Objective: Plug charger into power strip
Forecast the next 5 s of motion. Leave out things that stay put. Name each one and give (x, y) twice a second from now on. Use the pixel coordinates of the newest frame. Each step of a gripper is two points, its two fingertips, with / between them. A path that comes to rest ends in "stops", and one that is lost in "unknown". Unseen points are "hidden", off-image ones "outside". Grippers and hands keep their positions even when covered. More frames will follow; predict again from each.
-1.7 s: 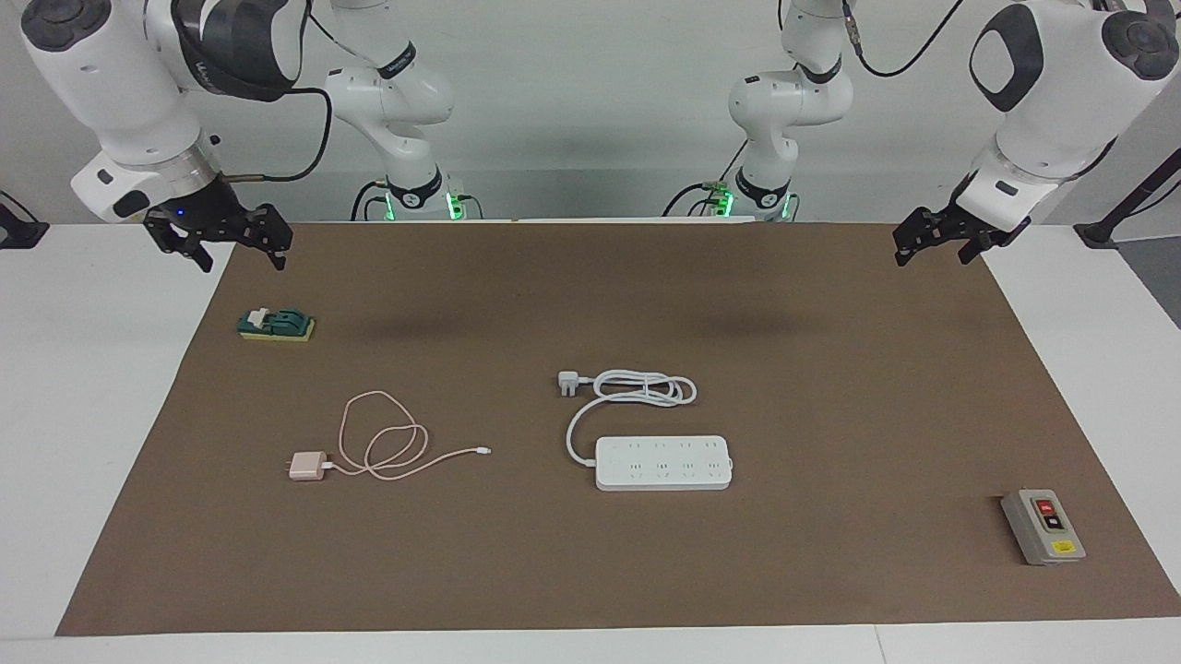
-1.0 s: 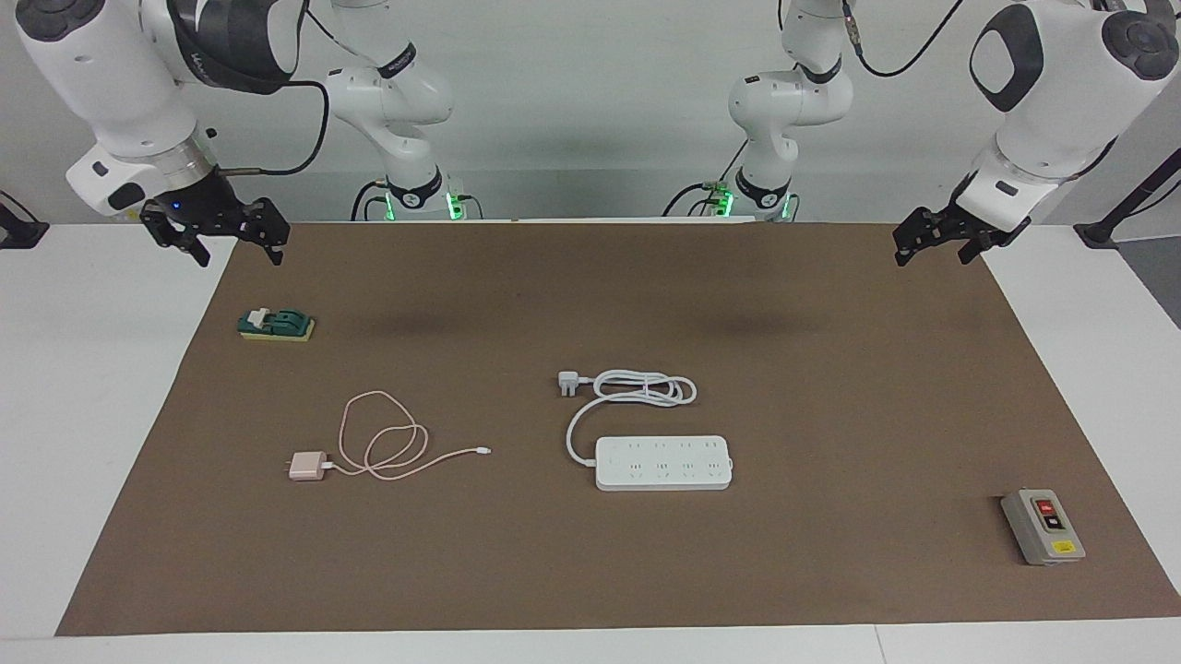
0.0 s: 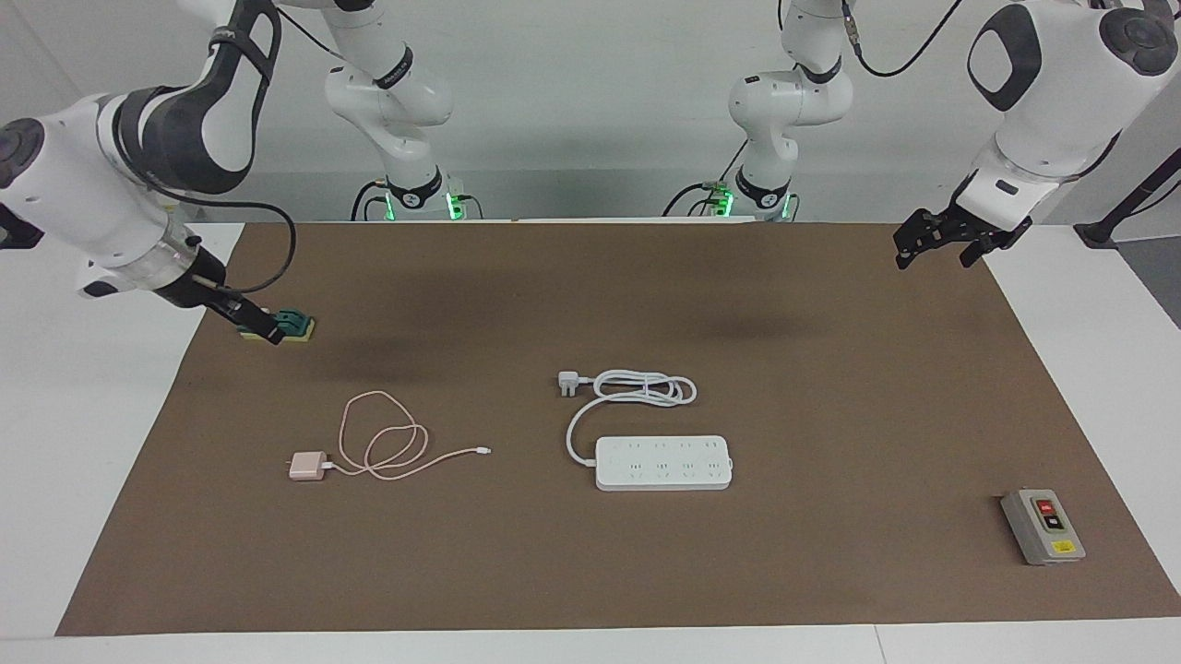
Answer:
pink charger with cable: (308, 465) (308, 465) (308, 465) (308, 465) (308, 465) (308, 465) (308, 464) (328, 457) (395, 437) (494, 415) (587, 401)
robot's left gripper: (902, 263)/(962, 260) (883, 284)/(938, 287) (856, 323)/(898, 329) (835, 349)/(864, 362) (815, 378)/(831, 389) (808, 385)/(821, 398) (797, 383)/(807, 400) (779, 386)/(787, 406) (755, 392)/(763, 414) (730, 401)/(730, 425) (676, 380)/(669, 406)
robot's right gripper: (237, 313)/(277, 336) (265, 356)/(281, 393) (286, 396)/(290, 442) (289, 420)/(285, 469) (295, 438)/(287, 487) (302, 441)/(297, 489) (309, 454)/(306, 479) (316, 455)/(313, 480) (388, 426)/(386, 454) (495, 407)/(495, 436) (595, 389)/(597, 416)

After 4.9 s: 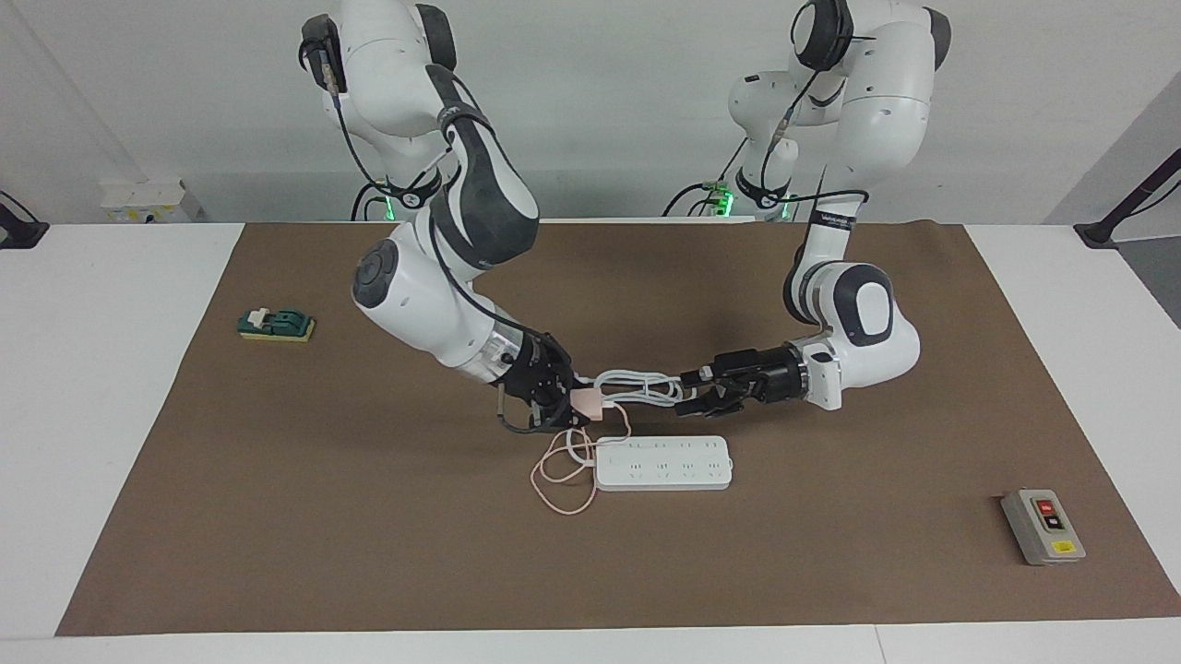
pink charger with cable: (585, 402) (603, 397) (621, 392) (637, 387) (637, 387) (638, 386) (643, 383) (650, 377) (668, 385) (685, 412) (703, 432)
robot's left gripper: (686, 383)/(679, 410) (649, 374)/(643, 395) (641, 370)/(636, 392) (636, 372)/(635, 394) (631, 374)/(631, 388) (631, 375)/(631, 386) (639, 373)/(642, 386) (650, 369)/(658, 383) (672, 381)/(683, 395) (684, 406)/(694, 421) (708, 429)/(714, 445)
robot's right gripper: (585, 393)/(586, 420) (622, 374)/(625, 400) (627, 371)/(631, 397) (626, 371)/(630, 398) (624, 372)/(628, 399) (623, 370)/(627, 402) (592, 371)/(592, 426) (514, 373)/(519, 425) (422, 360)/(443, 403) (339, 345)/(382, 373) (257, 315)/(321, 322)

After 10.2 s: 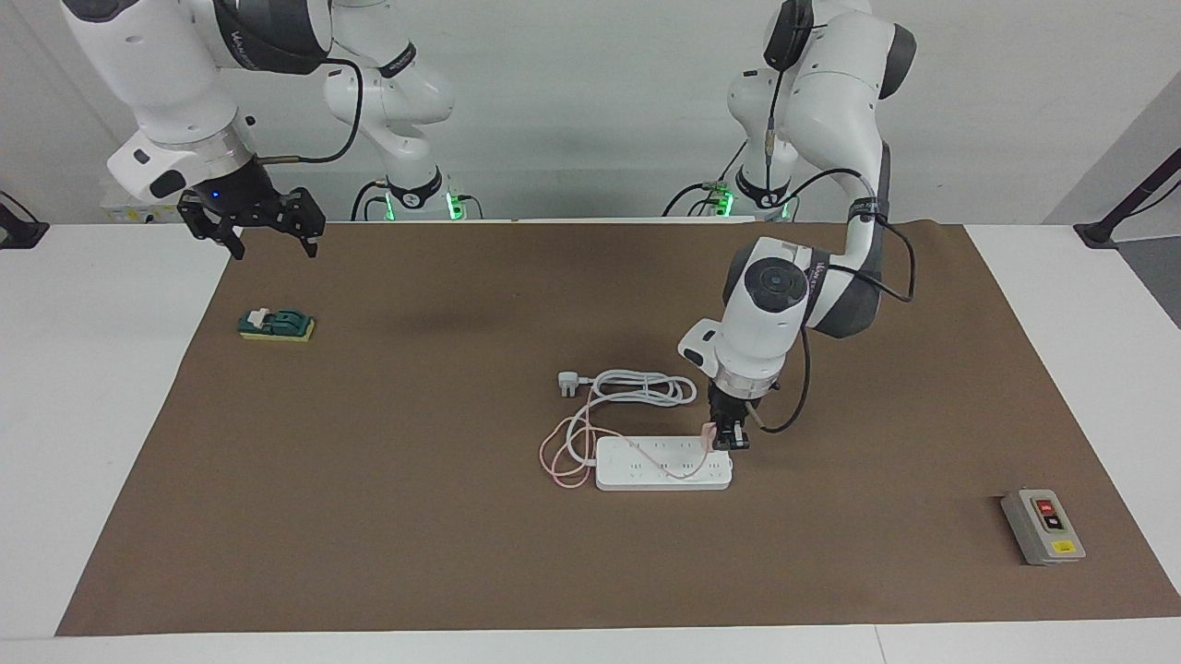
robot's left gripper: (715, 430)/(719, 446) (713, 428)/(717, 444) (713, 429)/(718, 444) (714, 430)/(719, 446) (713, 431)/(718, 447) (713, 431)/(716, 447) (712, 432)/(716, 448) (712, 432)/(717, 448) (706, 423)/(714, 452) (701, 400)/(717, 449) (725, 389)/(749, 439)

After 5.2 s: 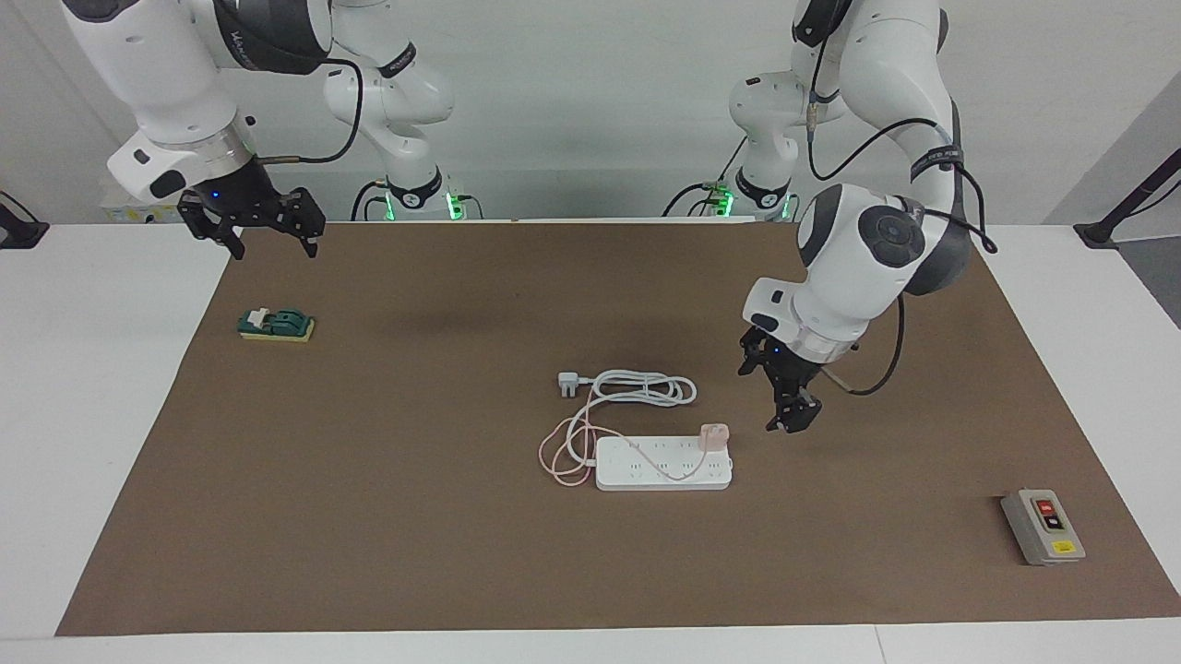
robot's left gripper: (744, 377)/(771, 427) (769, 336)/(799, 386) (805, 300)/(845, 346) (807, 291)/(856, 331) (819, 288)/(878, 312) (845, 286)/(905, 288) (843, 277)/(903, 277) (874, 276)/(932, 272) (886, 276)/(944, 271) (888, 275)/(946, 267) (900, 259)/(959, 251)

